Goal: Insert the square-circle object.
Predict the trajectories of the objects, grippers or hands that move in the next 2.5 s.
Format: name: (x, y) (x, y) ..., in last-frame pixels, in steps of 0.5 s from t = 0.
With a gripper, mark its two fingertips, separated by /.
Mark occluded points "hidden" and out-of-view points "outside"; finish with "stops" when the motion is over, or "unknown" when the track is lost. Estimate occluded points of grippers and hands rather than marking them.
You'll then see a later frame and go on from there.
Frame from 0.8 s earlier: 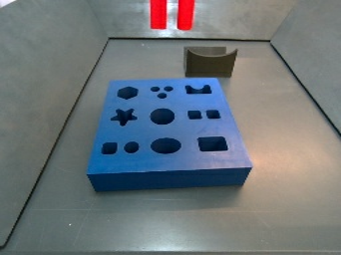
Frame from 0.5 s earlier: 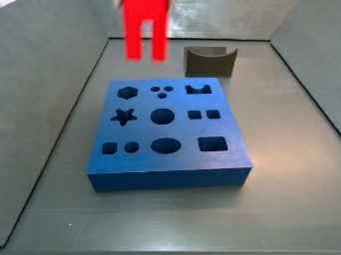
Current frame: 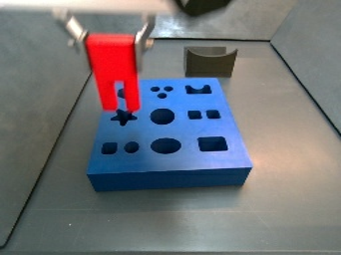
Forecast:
red two-pronged square-circle peg: (114, 69) (112, 101) (113, 118) (110, 132) (106, 134) (105, 135)
blue board with shaped holes: (168, 134) (168, 134) (168, 134) (162, 135) (158, 137) (159, 139)
robot gripper: (91, 68)/(140, 70) (87, 103)/(137, 104) (88, 119)/(137, 120) (88, 134)/(133, 135) (85, 137)/(129, 138) (84, 135)/(128, 139)

